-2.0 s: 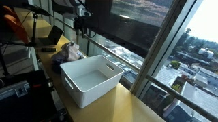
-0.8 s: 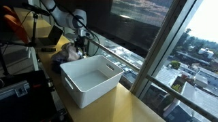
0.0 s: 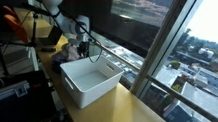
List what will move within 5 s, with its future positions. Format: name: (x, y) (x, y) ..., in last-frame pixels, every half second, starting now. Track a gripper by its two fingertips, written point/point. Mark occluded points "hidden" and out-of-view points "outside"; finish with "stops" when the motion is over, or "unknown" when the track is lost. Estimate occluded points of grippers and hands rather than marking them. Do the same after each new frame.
rolled grey socks: (84, 57) (83, 58) (82, 56) (84, 39) (94, 33) (95, 47) (93, 64) (92, 81) stops
gripper: (85, 61)/(81, 58) (83, 60)/(82, 60) (80, 57)/(80, 57) (82, 40)/(82, 40) (92, 32)/(91, 32) (95, 51)/(94, 50) (90, 43)/(86, 41) (84, 44)/(77, 41) (83, 54)/(76, 50) (80, 59)/(77, 57) (79, 57)/(79, 57)

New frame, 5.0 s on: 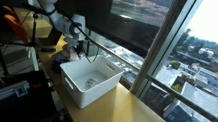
pale pink garment: (67, 54) (73, 46) (83, 36) (94, 30) (90, 49) (91, 56) (89, 38) (89, 31) (95, 44) (100, 51) (96, 61)
gripper: (79, 57)/(79, 57) (81, 36)/(81, 36) (90, 13)/(90, 13) outside (104, 25)/(104, 25) (101, 40)/(101, 40) (98, 7)/(97, 7) outside (105, 13)/(105, 13) (112, 23)/(111, 23) (116, 12)/(116, 12)

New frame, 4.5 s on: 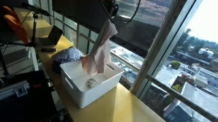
pale pink garment: (100, 52) (95, 61) (91, 71) (87, 79) stops
blue patterned garment: (68, 56) (68, 56) (68, 56) (68, 56) (68, 56) (68, 56) (68, 56) (68, 57) (68, 56) (71, 51) (76, 42)
gripper: (112, 23)/(112, 23) (116, 12)/(116, 12) (110, 19)/(110, 18) (100, 24)/(96, 21) (79, 36)/(72, 32) (77, 52)/(70, 48) (75, 58)/(68, 54) (75, 62)/(70, 59) (75, 59)/(75, 59) (78, 42)/(78, 42) (83, 14)/(82, 14)

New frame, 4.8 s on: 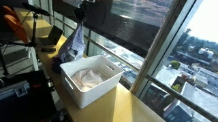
blue patterned garment: (73, 46) (81, 35) (89, 25) (97, 24) (102, 40) (97, 52) (92, 69) (91, 76) stops
gripper: (81, 27)/(81, 27) outside outside outside (107, 10)/(107, 10) (105, 27)/(105, 27) (104, 32)/(102, 31) (98, 24)/(92, 21) (82, 37)/(75, 33) (77, 52)/(70, 48) (75, 59)/(68, 54)

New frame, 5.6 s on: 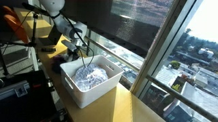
off-white cloth: (69, 58) (76, 51) (96, 42) (112, 39) (112, 39) (105, 47) (99, 66) (97, 71) stops
gripper: (73, 62)/(70, 60) (79, 47)/(78, 46) (99, 34)/(98, 33) (119, 24)/(118, 23) (114, 24)/(112, 23) (106, 31)/(103, 29) (100, 30)/(92, 24) (88, 47)/(81, 42) (81, 58)/(74, 53) (78, 58)/(70, 54) (75, 59)/(66, 56)

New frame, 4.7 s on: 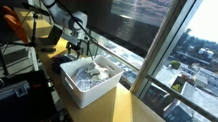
dark navy garment: (61, 65) (62, 65) (62, 66) (64, 65) (70, 62) (74, 56) (82, 45) (92, 33) (97, 28) (88, 34) (97, 36)
gripper: (78, 58)/(70, 54) (73, 60)/(64, 57) (71, 66)/(62, 63) (73, 70)/(67, 68) (77, 63)/(75, 62) (80, 46)/(79, 46) (88, 23)/(87, 23) outside outside outside outside

